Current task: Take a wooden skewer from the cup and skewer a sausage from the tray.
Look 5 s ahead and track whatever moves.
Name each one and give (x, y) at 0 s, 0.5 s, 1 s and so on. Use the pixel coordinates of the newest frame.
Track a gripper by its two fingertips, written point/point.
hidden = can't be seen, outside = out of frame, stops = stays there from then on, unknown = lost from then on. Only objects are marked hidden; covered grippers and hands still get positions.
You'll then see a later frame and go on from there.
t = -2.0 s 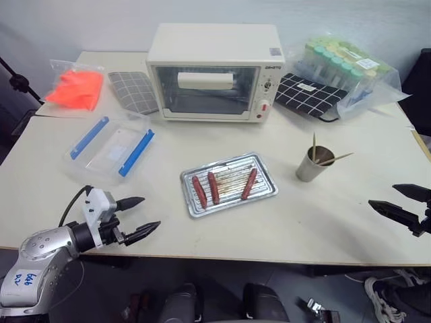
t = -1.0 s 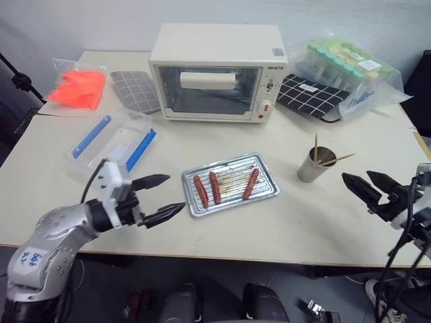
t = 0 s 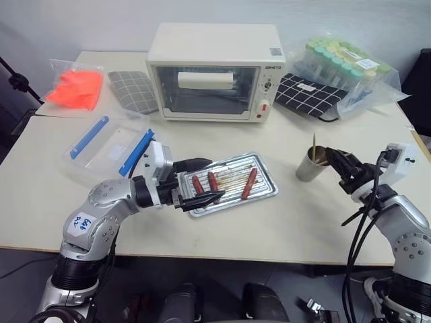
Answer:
wooden skewer: (326, 161) (326, 156) (332, 143) (310, 136) (274, 134) (275, 127) (273, 119) (267, 105) (220, 137) (185, 162) (182, 159)
steel cup: (313, 164) (310, 164) (308, 164) (310, 164) (312, 165) (312, 165) (312, 165) (312, 165) (309, 165) (303, 167) hidden
left gripper: (213, 161)/(226, 192) (215, 158)/(228, 190) (219, 156)/(231, 189) (232, 147)/(242, 183) (250, 131)/(260, 160) (262, 124)/(268, 136) (261, 122)/(264, 129) (247, 117)/(250, 122) (204, 144)/(207, 149) (170, 165)/(173, 170) (168, 162)/(170, 168)
right gripper: (326, 149)/(330, 149) (334, 142)/(337, 140) (346, 123)/(349, 120) (332, 106)/(336, 103) (298, 104)/(302, 101) (301, 99)/(305, 96) (302, 98)/(308, 95) (300, 102)/(312, 100) (277, 152)/(278, 135) (253, 196)/(244, 167) (246, 198)/(238, 170)

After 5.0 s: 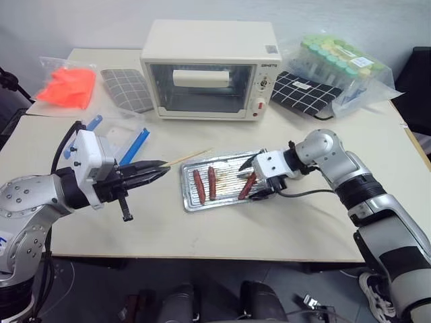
wooden skewer: (182, 159) (185, 157) (185, 157) (186, 156) (192, 159) (197, 163) (204, 164) (213, 164) stops
red sausage: (248, 186) (242, 184) (244, 186) (246, 185) (249, 179) (256, 167) (258, 163) stops
metal tray: (227, 180) (216, 191) (216, 191) (219, 189) stops
red sausage: (199, 187) (196, 210) (199, 208) (196, 203) (195, 200) stops
red sausage: (212, 183) (208, 196) (209, 197) (209, 194) stops
left gripper: (168, 162)/(170, 168) (171, 160)/(173, 166) (171, 159)/(174, 165) (171, 158)/(174, 164) (176, 160)/(178, 166) (180, 162)/(181, 168) (186, 161)/(187, 167) (195, 161)/(195, 167) stops
right gripper: (246, 198)/(238, 170) (244, 192)/(239, 176) (238, 196)/(234, 180) (237, 193)/(237, 182) (241, 186)/(241, 176) (249, 174)/(248, 164) (252, 169)/(251, 159) stops

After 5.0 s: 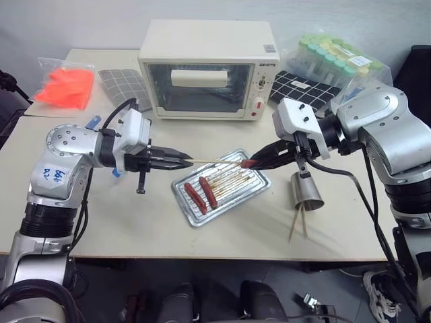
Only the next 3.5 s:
wooden skewer: (211, 161) (220, 160) (226, 160) (221, 157) (189, 141) (140, 130) (120, 143) (100, 156)
red sausage: (257, 162) (252, 162) (251, 161) (246, 156) (215, 131) (161, 115) (142, 128) (123, 141)
left gripper: (193, 158)/(193, 164) (203, 156)/(203, 163) (208, 157)/(208, 163) (203, 156)/(204, 162) (172, 145)/(174, 150) (117, 138)/(124, 143) (81, 142)/(96, 149) (46, 145)/(69, 155)
right gripper: (250, 168)/(249, 159) (245, 168)/(245, 158) (244, 167)/(244, 157) (245, 162)/(246, 149) (248, 135)/(252, 112) (253, 133)/(261, 101) stops

